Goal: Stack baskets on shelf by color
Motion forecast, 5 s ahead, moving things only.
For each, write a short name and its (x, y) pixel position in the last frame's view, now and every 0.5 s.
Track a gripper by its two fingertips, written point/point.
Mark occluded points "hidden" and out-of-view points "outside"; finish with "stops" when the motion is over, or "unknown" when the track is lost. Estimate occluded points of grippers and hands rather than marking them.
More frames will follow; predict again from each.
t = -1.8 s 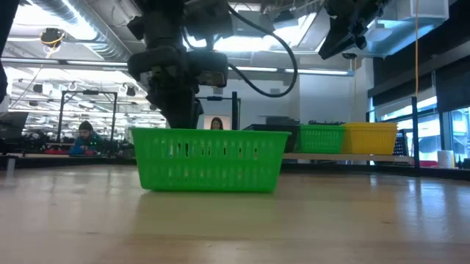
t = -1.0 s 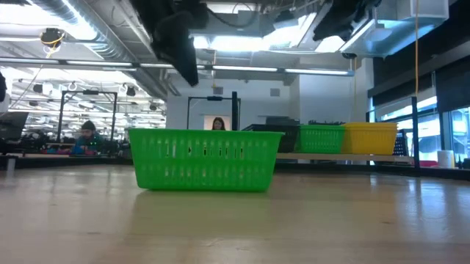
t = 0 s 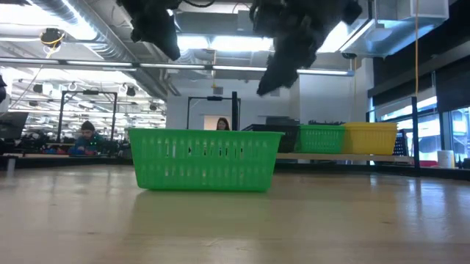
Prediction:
green plastic basket: (205, 160) (205, 160) (215, 154) (197, 128) (230, 92) (273, 59) (298, 50) (311, 80) (310, 109) (309, 113) (310, 121)
left gripper: (174, 60)/(179, 58) (175, 59)/(180, 56) (175, 59)/(180, 56) (175, 59)/(180, 56) (175, 59)/(180, 56) (178, 56)/(183, 53) (189, 48)/(193, 45) stops
right gripper: (257, 92)/(261, 95) (243, 135)/(249, 138) (260, 149)/(267, 151) (256, 117)/(265, 120) (275, 76)/(283, 77) (301, 40)/(308, 41) (324, 37)/(329, 38) (337, 69)/(341, 69) (334, 101)/(338, 101) (329, 104)/(334, 105) (319, 104)/(326, 104)

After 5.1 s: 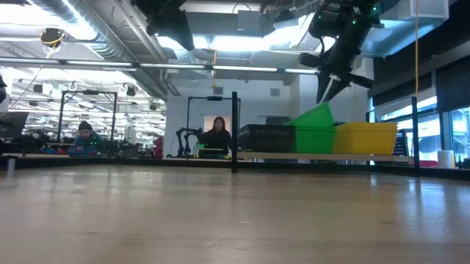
green plastic basket: (311, 122) (311, 125) (311, 125) (311, 127) (312, 136) stops
left gripper: (189, 51)/(194, 48) (189, 51)/(194, 48) (189, 51)/(194, 48) (189, 51)/(193, 49) (175, 57)/(180, 55) (80, 39)/(85, 37) outside outside outside outside outside
right gripper: (317, 103)/(324, 103) (319, 95)/(325, 98) (309, 96)/(313, 98) (308, 105)/(312, 107) (299, 94)/(302, 95) (273, 33)/(277, 35) outside outside outside outside outside

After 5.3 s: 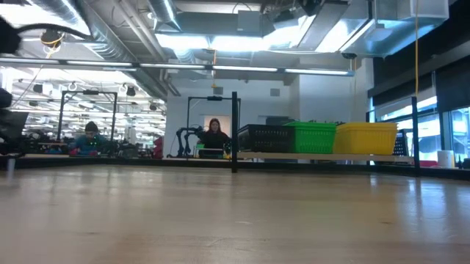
black plastic basket: hidden (129, 38) (183, 34) (236, 29) (236, 29) (236, 32) (235, 32) (234, 34) (233, 36) (235, 36) (238, 38)
left gripper: outside outside outside (208, 33)/(212, 30) (208, 32)/(212, 29) (206, 34)/(211, 31) (206, 33)/(211, 30) (207, 33)/(211, 30) (207, 34)/(213, 31) (208, 34)/(218, 31) (209, 32)/(222, 29)
right gripper: outside outside outside outside outside outside (261, 5)/(270, 16) (260, 17)/(269, 26) (258, 28)/(265, 34) (259, 30)/(264, 36) (260, 33)/(266, 38)

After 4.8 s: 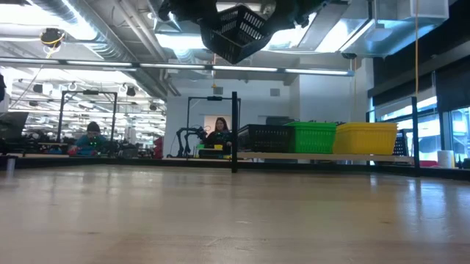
black plastic basket: (236, 34) (242, 43) (259, 57) (271, 92) (273, 113) (269, 132) stops
left gripper: (209, 32)/(222, 29) outside outside (207, 7)/(215, 6) (211, 7)/(219, 5) (211, 7)/(219, 5) (204, 8)/(211, 8) (198, 10)/(205, 10) outside outside outside
right gripper: (259, 29)/(264, 35) (262, 38)/(267, 43) (275, 48)/(279, 52) (275, 83)/(278, 87) (272, 100)/(277, 103) (268, 97)/(272, 100) outside outside outside outside (383, 3)/(386, 6)

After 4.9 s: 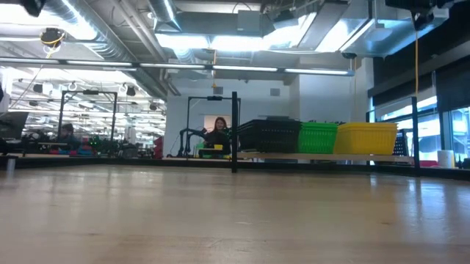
left gripper: outside outside (84, 10)/(87, 7) (102, 26)/(105, 23) (120, 43)/(123, 40) stops
right gripper: (384, 1)/(387, 4) (378, 10)/(381, 13) (372, 18)/(375, 21) (368, 31)/(371, 35) (364, 45)/(366, 49) (361, 67)/(363, 71) stops

